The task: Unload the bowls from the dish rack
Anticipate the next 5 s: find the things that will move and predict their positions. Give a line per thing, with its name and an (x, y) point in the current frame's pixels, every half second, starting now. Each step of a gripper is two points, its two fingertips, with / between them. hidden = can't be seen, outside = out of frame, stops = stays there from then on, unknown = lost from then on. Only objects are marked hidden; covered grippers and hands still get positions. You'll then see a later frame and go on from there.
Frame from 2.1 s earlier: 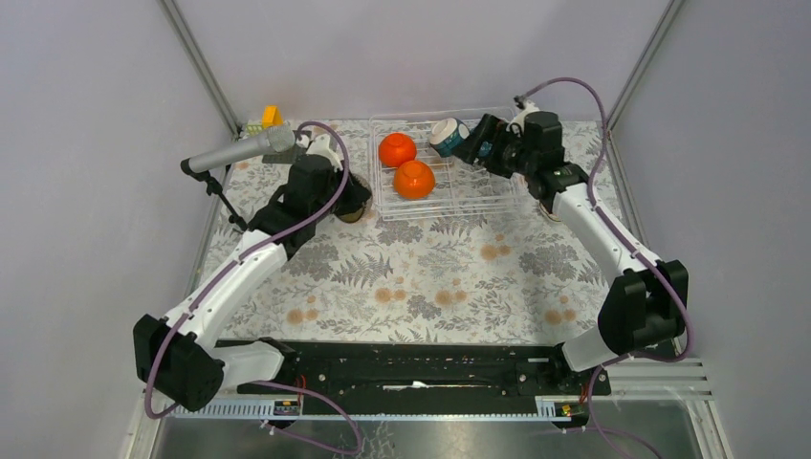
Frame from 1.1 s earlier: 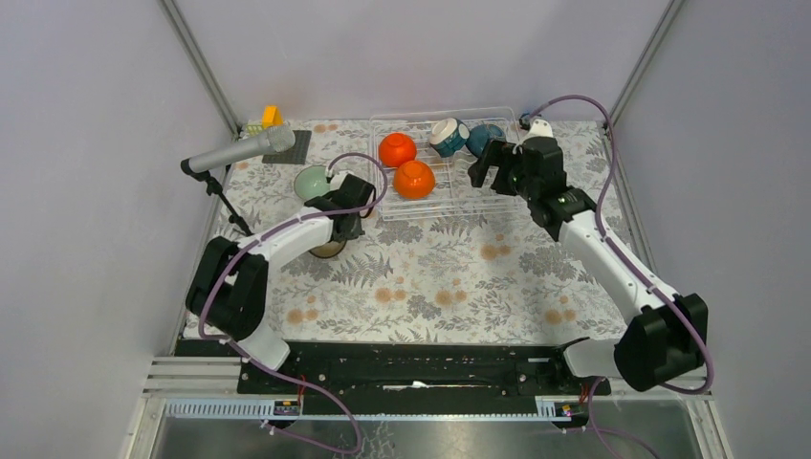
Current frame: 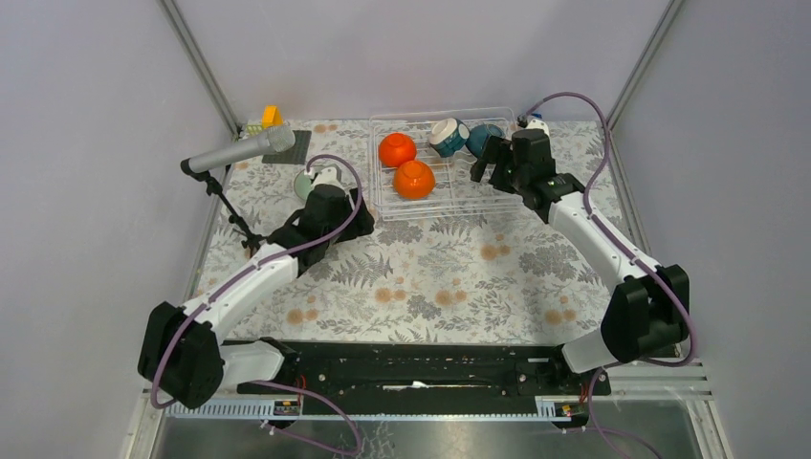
teal and white bowl: (449, 137) (449, 137) (449, 137) (449, 137) (449, 137) (449, 137) (447, 137) (438, 138) (428, 148) (428, 156) (430, 156)
robot's right gripper: (473, 170)/(505, 180) (466, 166)/(499, 171) (455, 145)/(488, 140) (450, 134)/(477, 150) (449, 129)/(472, 149) (446, 122)/(468, 141) (442, 124)/(464, 141) (444, 121)/(455, 129) (433, 122)/(449, 129) (423, 130)/(442, 128) (442, 148)/(454, 147)

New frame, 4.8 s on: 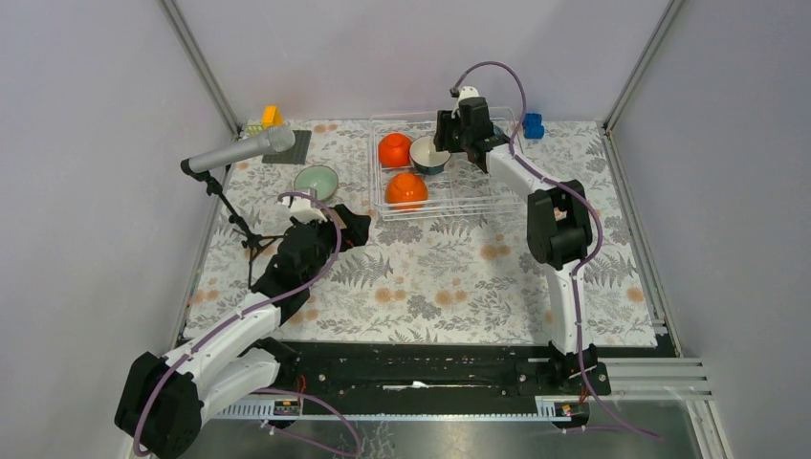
teal and white bowl: (430, 156) (430, 156) (430, 156) (437, 137) (499, 172) (550, 199) (577, 210) (572, 160) (562, 162) stops
robot's left gripper: (338, 222)/(368, 216) (338, 223)/(368, 217) (338, 223)/(368, 217) (338, 223)/(368, 217) (341, 225)/(369, 220) (348, 236)/(375, 233) (350, 242)/(377, 240) (355, 243)/(381, 245) stops
robot's right gripper: (434, 141)/(451, 140) (442, 148)/(453, 148) (448, 154)/(448, 154) (457, 137)/(457, 137) (514, 167)/(514, 167) (582, 224)/(582, 224) (596, 236)/(596, 236) (589, 172)/(589, 172) (577, 178)/(577, 178) (566, 161)/(587, 183) (516, 119)/(551, 121)

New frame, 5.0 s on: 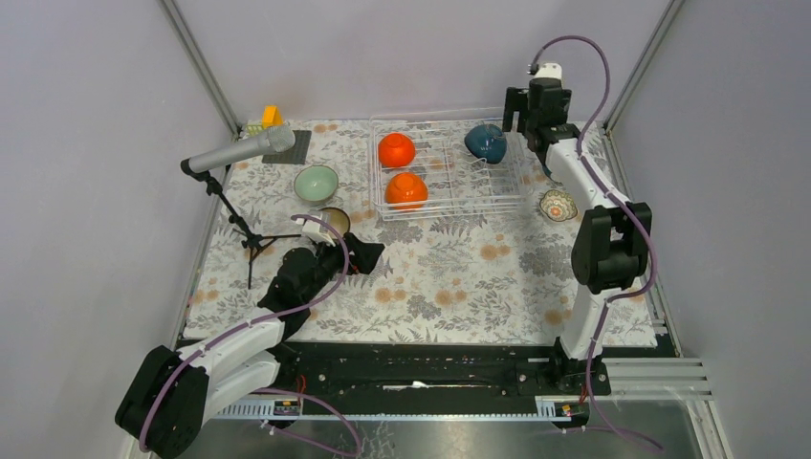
dark blue bowl with tan interior: (485, 143) hidden hidden hidden hidden (498, 140) (496, 160) stops
robot's right gripper: (513, 119)/(548, 120) (459, 142)/(486, 122) (465, 154)/(487, 131) (473, 155)/(495, 132) (475, 154)/(495, 134) (479, 141)/(501, 123) (474, 118)/(491, 106) (489, 138)/(507, 128) (504, 148)/(521, 139) (509, 172)/(532, 159) (512, 166)/(527, 159)

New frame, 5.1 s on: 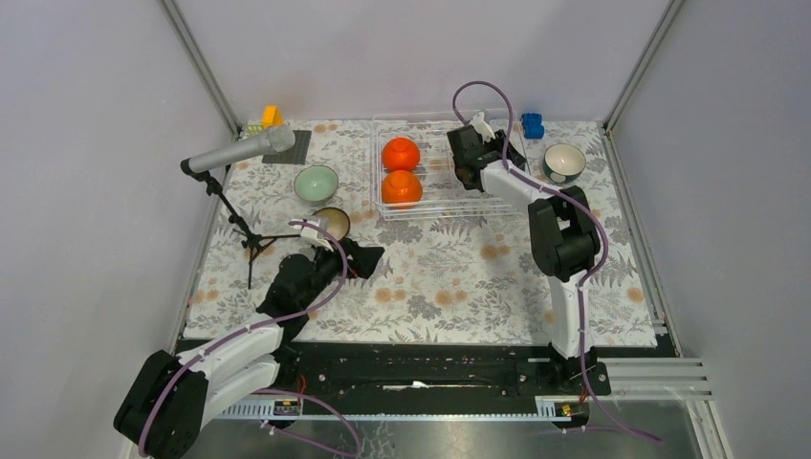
dark blue bowl with tan interior: (501, 164) (508, 161) (511, 147) (538, 143) (560, 154) (549, 205) (553, 222) (554, 232) stops
robot's right gripper: (514, 164)/(526, 159) (521, 158)/(522, 158) (521, 133)/(521, 133) (551, 136)/(551, 136) (589, 160)/(590, 160) (571, 221)/(571, 221) (570, 260)/(570, 260) (569, 243)/(576, 258) (567, 207)/(587, 235) (477, 182)/(505, 192) (419, 170)/(448, 175)

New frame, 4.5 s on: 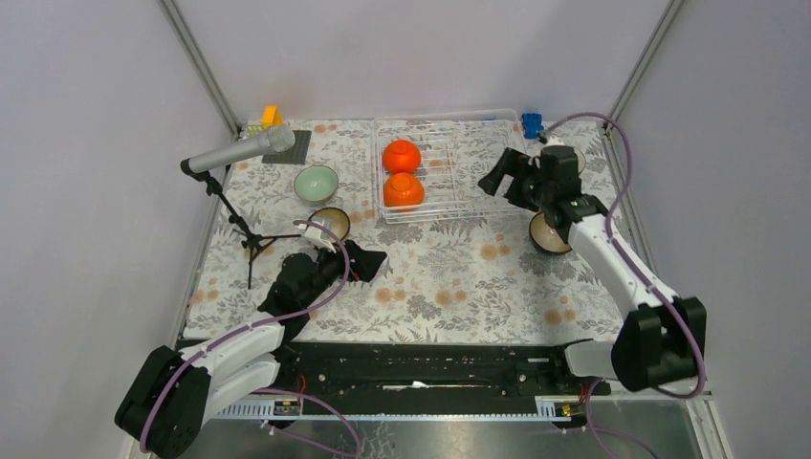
orange bowl: (403, 191) (403, 191) (403, 191) (403, 191) (403, 191) (409, 180) (425, 165) (450, 174) (474, 201) (479, 231) hidden
robot's right gripper: (480, 183)/(509, 193) (420, 170)/(450, 175) (409, 180)/(437, 187) (401, 181)/(427, 189) (399, 177)/(419, 190) (407, 169)/(425, 178) (421, 154)/(445, 156) (443, 160)/(471, 155) (469, 196)/(498, 190) (474, 222)/(501, 213) (479, 242)/(500, 230)

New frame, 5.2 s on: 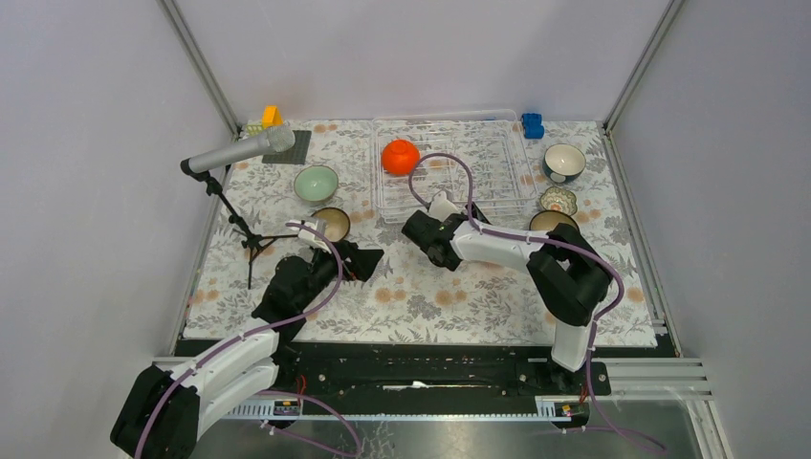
orange bowl: hidden (483, 261) (475, 249) stops
robot's left gripper: (357, 243)/(382, 249) (357, 245)/(382, 251) (357, 246)/(382, 251) (357, 246)/(381, 251) (353, 245)/(379, 249) (327, 240)/(355, 234) (329, 236)/(357, 234) (333, 238)/(361, 237) stops
robot's right gripper: (474, 245)/(498, 230) (461, 254)/(487, 238) (451, 255)/(475, 240) (429, 239)/(456, 224) (420, 182)/(452, 177) (398, 159)/(429, 166) (405, 146)/(429, 161) (403, 145)/(426, 162) (399, 140)/(420, 158) (395, 139)/(412, 155) (398, 143)/(413, 156)

